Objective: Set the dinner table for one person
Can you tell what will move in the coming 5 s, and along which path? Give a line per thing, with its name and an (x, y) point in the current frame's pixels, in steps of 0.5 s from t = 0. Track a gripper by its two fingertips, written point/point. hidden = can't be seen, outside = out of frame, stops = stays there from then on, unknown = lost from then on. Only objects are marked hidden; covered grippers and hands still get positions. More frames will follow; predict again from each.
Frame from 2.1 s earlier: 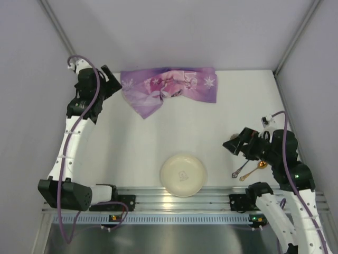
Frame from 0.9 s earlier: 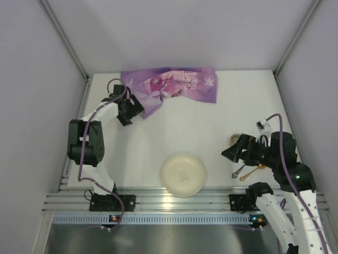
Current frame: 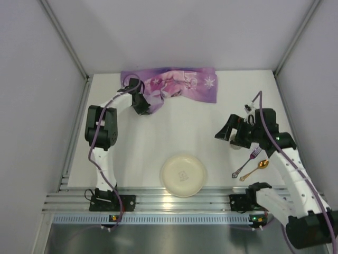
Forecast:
purple Elsa placemat: (170, 87) (177, 100) (176, 110) (175, 115) (177, 118) (180, 122) stops
small beige cup: (237, 141) (237, 141) (237, 141) (237, 142) (237, 148) (237, 160) (237, 160) (237, 160) (237, 160) (236, 159) (236, 136)
robot's left gripper: (150, 113)/(150, 113) (140, 129)/(140, 129) (131, 143)/(132, 142) (121, 148)/(133, 142) (120, 142)/(131, 137) (123, 139)/(133, 135) (123, 138)/(133, 134) (124, 144)/(133, 140) (124, 144)/(132, 140) (123, 141)/(131, 138) (124, 136)/(132, 133)
robot's right gripper: (216, 136)/(230, 141) (210, 98)/(225, 105) (224, 113)/(239, 119) (231, 127)/(233, 127) (238, 141)/(238, 141) (232, 150)/(240, 154) (234, 132)/(252, 140) (235, 160)/(250, 169) (237, 158)/(249, 166) (241, 164)/(242, 165) (245, 139)/(245, 140)

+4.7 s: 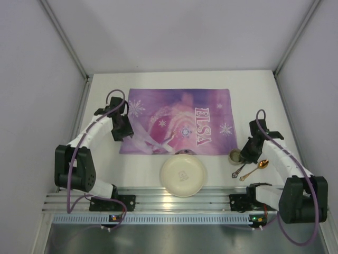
small beige cup: (236, 157) (237, 118) (223, 102) (217, 97) stops
cream plate: (183, 175) (183, 175) (183, 175) (183, 175) (184, 175) (186, 172) (189, 169) (184, 139) (180, 120) (179, 122) (179, 124)
robot's left gripper: (123, 140)/(131, 137) (127, 137)/(137, 133) (132, 146)/(146, 142) (129, 155)/(143, 149) (135, 161)/(149, 156) (154, 168)/(167, 167) (173, 166)/(173, 166) (164, 135)/(164, 135) (158, 120)/(158, 120) (158, 132)/(166, 130) (151, 130)/(162, 128)
robot's right gripper: (242, 161)/(242, 161) (241, 123)/(242, 123) (225, 96)/(226, 96) (219, 102)/(224, 104) (213, 94)/(226, 101) (222, 109)/(238, 117) (226, 125)/(243, 132) (230, 130)/(248, 137) (233, 143)/(251, 150) (235, 148)/(255, 156) (239, 155)/(250, 163)

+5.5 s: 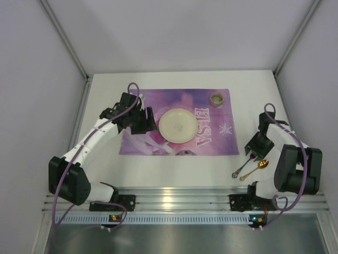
iridescent purple fork: (247, 162) (247, 162) (245, 160) (243, 150) (239, 141) (237, 139) (227, 140) (178, 120) (150, 120) (145, 125) (143, 128)
robot's left gripper: (146, 132)/(157, 130) (144, 134)/(155, 132) (147, 133)/(158, 132) (181, 138)/(192, 141) (214, 150)/(222, 151) (226, 156)/(229, 156) (225, 155)/(225, 155) (182, 137)/(182, 137) (150, 134)/(150, 134) (145, 139)/(145, 138) (136, 143)/(141, 139)
robot's right gripper: (248, 155)/(255, 160) (250, 157)/(252, 158) (249, 156)/(250, 157) (248, 142)/(248, 142) (243, 134)/(243, 134) (239, 135)/(240, 135) (231, 128)/(242, 140) (227, 124)/(240, 138) (223, 126)/(236, 139) (221, 130)/(235, 142) (221, 131)/(234, 144)

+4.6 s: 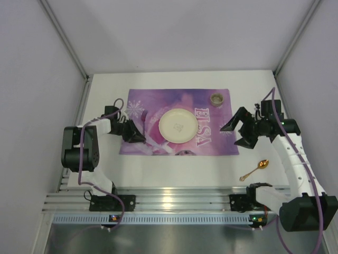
gold spoon: (255, 170) (255, 170) (255, 170) (255, 170) (255, 170) (254, 167) (258, 146) (229, 121) (212, 122) (210, 126) (210, 125)
robot's left gripper: (144, 140)/(145, 139) (134, 141)/(140, 137) (129, 131)/(135, 128) (147, 138)/(152, 137) (150, 138)/(155, 137) (150, 139)/(154, 138) (150, 137)/(154, 136) (151, 132)/(155, 131) (147, 130)/(152, 129) (144, 130)/(149, 129) (139, 125)/(146, 124)
robot's right gripper: (221, 130)/(234, 142) (221, 132)/(234, 144) (235, 137)/(251, 149) (248, 155)/(261, 171) (249, 166)/(258, 177) (254, 165)/(255, 166) (258, 151)/(258, 151) (232, 111)/(232, 111) (210, 125)/(210, 125) (208, 124)/(213, 123) (206, 102)/(217, 102)

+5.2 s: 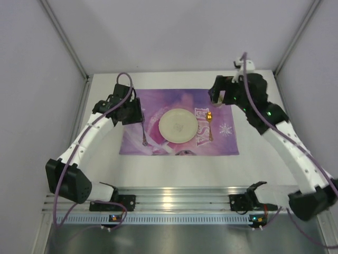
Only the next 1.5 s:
robot's left gripper: (134, 122)/(142, 120) (111, 137)/(124, 134) (111, 130)/(122, 128) (108, 124)/(125, 121)
robot's right gripper: (210, 91)/(229, 90) (223, 126)/(243, 124) (224, 130)/(243, 127) (226, 120)/(246, 122)

